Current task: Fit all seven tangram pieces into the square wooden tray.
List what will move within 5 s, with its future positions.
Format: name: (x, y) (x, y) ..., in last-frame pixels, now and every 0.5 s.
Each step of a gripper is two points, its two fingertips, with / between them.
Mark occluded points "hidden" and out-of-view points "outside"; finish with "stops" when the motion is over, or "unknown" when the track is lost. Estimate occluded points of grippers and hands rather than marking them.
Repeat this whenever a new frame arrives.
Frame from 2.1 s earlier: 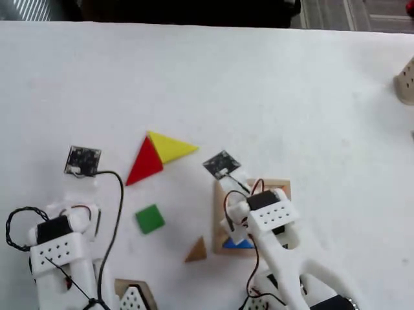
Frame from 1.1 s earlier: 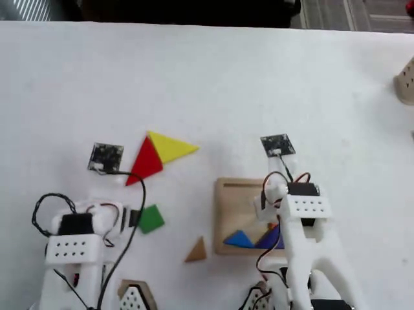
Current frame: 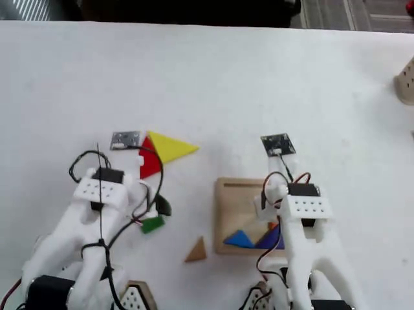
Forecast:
green square tangram piece: (150, 219) (150, 219) (150, 222) (150, 219) (151, 213) (151, 219) (151, 231) (151, 231) hidden hidden hidden
left gripper: (132, 207)/(170, 212) (135, 210)/(172, 217) (138, 214)/(167, 220) (139, 212)/(163, 216) (139, 205)/(162, 209) (141, 198)/(162, 206) (141, 200)/(160, 213) (137, 229)/(146, 251) (149, 226)/(152, 255) (150, 222)/(154, 253) (148, 220)/(153, 248)

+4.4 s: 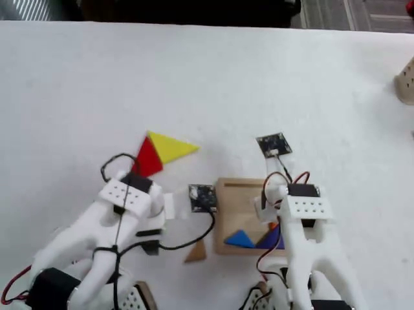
green square tangram piece: hidden hidden (149, 228) (149, 227) (149, 224) (150, 219) (150, 216) stops
left gripper: (150, 223)/(154, 254) (149, 220)/(153, 249) (147, 217)/(152, 244) (146, 215)/(151, 240) (144, 214)/(149, 238) (144, 213)/(149, 233) (149, 206)/(154, 221) (154, 195)/(161, 205) (147, 200)/(156, 233) (146, 206)/(155, 242) (148, 204)/(160, 238)
right gripper: (267, 216)/(275, 213) (267, 216)/(275, 213) (267, 216)/(275, 213) (267, 216)/(275, 213) (268, 216)/(276, 214) (268, 216)/(276, 214) (272, 218)/(280, 216) (278, 220)/(286, 218) stops

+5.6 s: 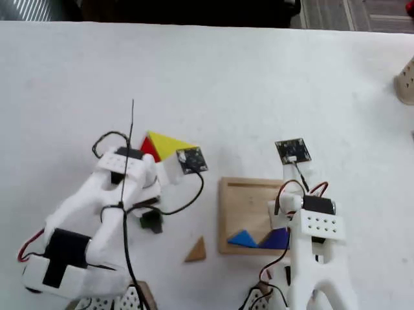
green square tangram piece: (150, 215) (150, 212) (150, 209) (150, 207) hidden hidden (150, 207) (150, 207) (149, 207) (148, 204) (147, 203)
left gripper: (148, 203)/(158, 232) (146, 200)/(156, 222) (144, 197)/(153, 211) (147, 193)/(162, 212) (146, 198)/(165, 230) (145, 200)/(162, 236) (145, 198)/(161, 231) (145, 198)/(159, 227) (140, 198)/(153, 222) (141, 195)/(151, 209) (142, 193)/(155, 208)

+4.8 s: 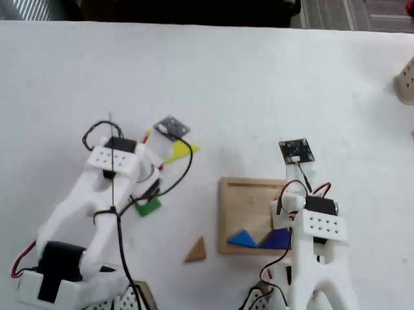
green square tangram piece: (147, 203) (147, 203) (147, 203) hidden (149, 203) hidden hidden (111, 197) stops
left gripper: (142, 193)/(151, 201) (142, 192)/(161, 218) (142, 192)/(157, 217) (142, 192)/(153, 213) (143, 192)/(155, 212) (164, 191)/(175, 207) (180, 187)/(190, 200) (107, 188)/(119, 202) (44, 202)/(55, 208) (63, 195)/(80, 206) (82, 189)/(105, 204)
right gripper: (282, 222)/(290, 220) (282, 222)/(290, 220) (282, 222)/(290, 220) (282, 222)/(290, 220) (282, 222)/(290, 220) (302, 222)/(310, 222) (328, 228)/(336, 229) (297, 220)/(305, 219) (284, 225)/(292, 223) stops

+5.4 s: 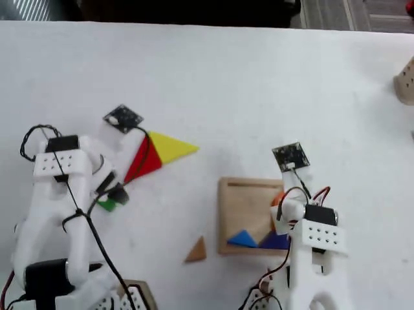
left gripper: (98, 183)/(125, 203) (98, 187)/(123, 204) (97, 186)/(120, 205) (101, 187)/(126, 204) (101, 187)/(125, 204) (101, 187)/(122, 203) (101, 182)/(118, 196) (53, 192)/(75, 200) outside outside outside
right gripper: (284, 227)/(292, 224) (283, 228)/(291, 225) (283, 228)/(291, 225) (283, 228)/(291, 225) (283, 228)/(291, 225) (283, 228)/(291, 225) (283, 228)/(291, 225) (278, 229)/(285, 226) (229, 224)/(237, 214) (155, 217)/(167, 198) (105, 217)/(123, 191)

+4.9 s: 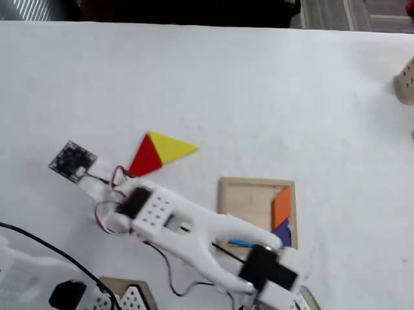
green square tangram piece: hidden hidden hidden hidden hidden (131, 172) (177, 160) hidden hidden hidden (261, 214)
left gripper: outside outside outside outside outside (13, 180)/(32, 176) (63, 203)/(80, 201) (84, 211)/(101, 214) stops
right gripper: (105, 218)/(123, 192) (103, 213)/(123, 187) (102, 212)/(122, 185) (102, 203)/(117, 185) (113, 192)/(128, 175) (124, 181)/(139, 164) (197, 180)/(214, 165) (242, 209)/(259, 194) (249, 221)/(267, 206) (253, 216)/(270, 202) (257, 211)/(274, 197)

